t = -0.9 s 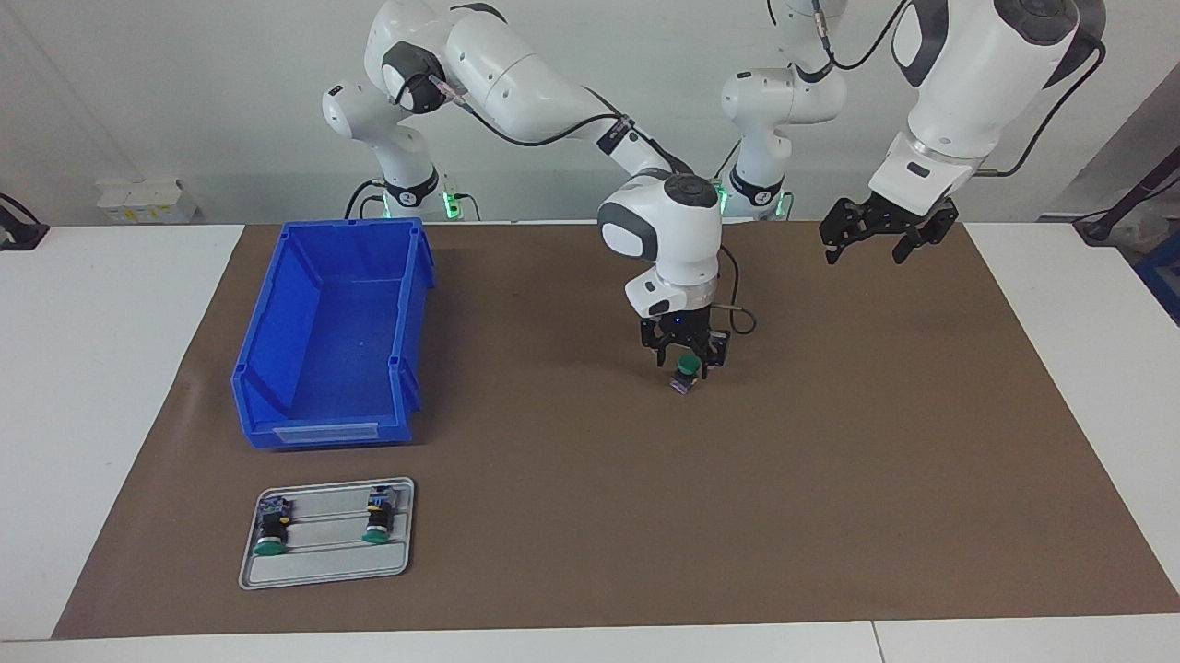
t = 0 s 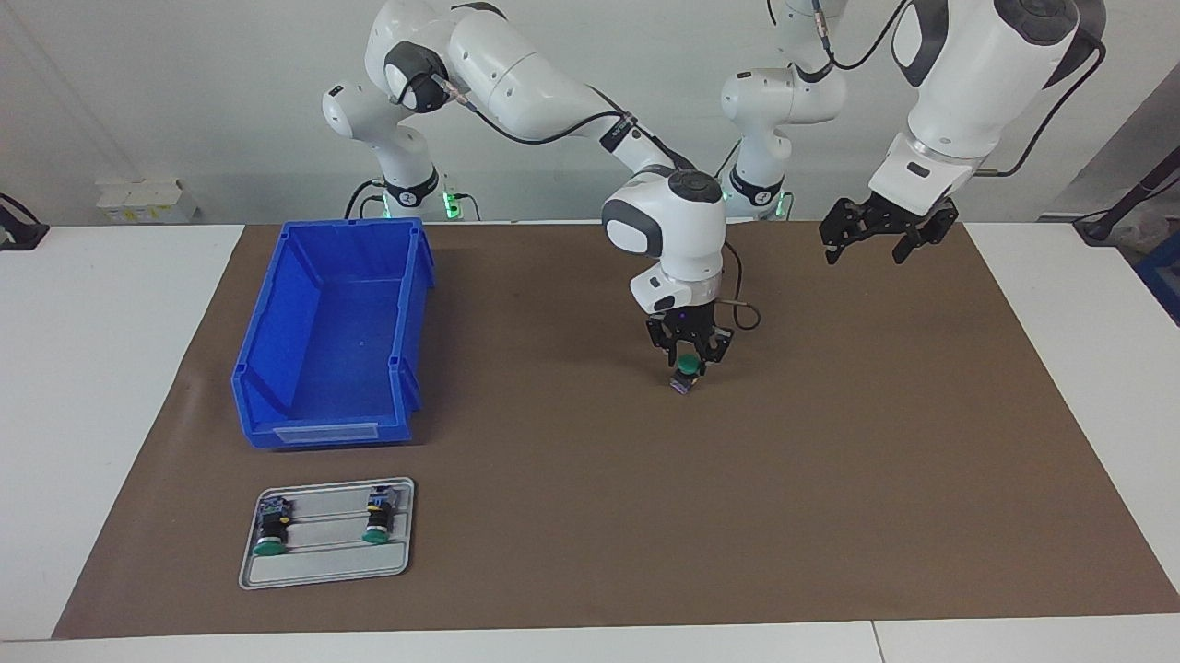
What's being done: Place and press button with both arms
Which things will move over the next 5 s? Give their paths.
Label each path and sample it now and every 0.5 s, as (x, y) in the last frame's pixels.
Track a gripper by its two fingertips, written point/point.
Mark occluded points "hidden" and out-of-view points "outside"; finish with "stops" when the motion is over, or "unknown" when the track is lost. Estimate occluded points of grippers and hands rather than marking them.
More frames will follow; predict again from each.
green push button: (686, 374) (684, 374) (674, 378) (603, 365) (467, 326) (369, 323) (339, 347) (337, 376) (343, 394) stops
robot's right gripper: (672, 364)/(703, 372) (677, 367)/(699, 372) (672, 371)/(693, 377) (599, 354)/(623, 361) (457, 314)/(481, 318) (353, 313)/(381, 312) (318, 336)/(344, 329) (328, 377)/(351, 369) (332, 397)/(355, 387) (312, 390)/(363, 378) (292, 339)/(349, 341)

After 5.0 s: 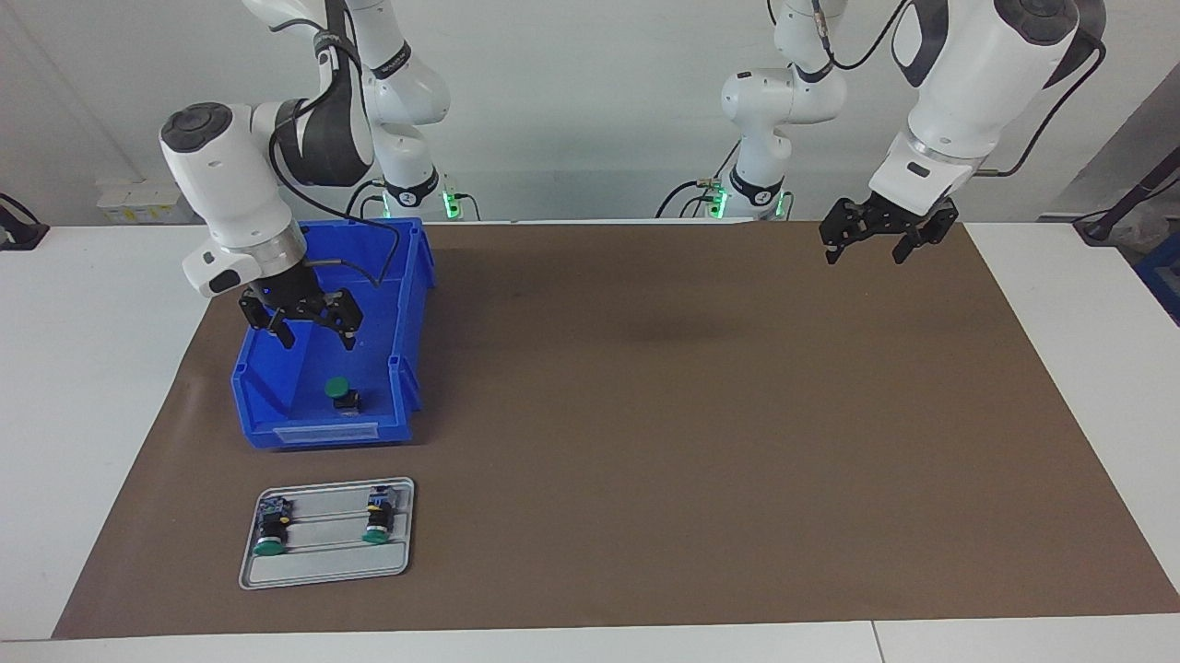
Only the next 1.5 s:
robot's right gripper: (293, 344)/(349, 345) (292, 299)/(355, 304) (289, 284)/(355, 289) (280, 281)/(344, 288)

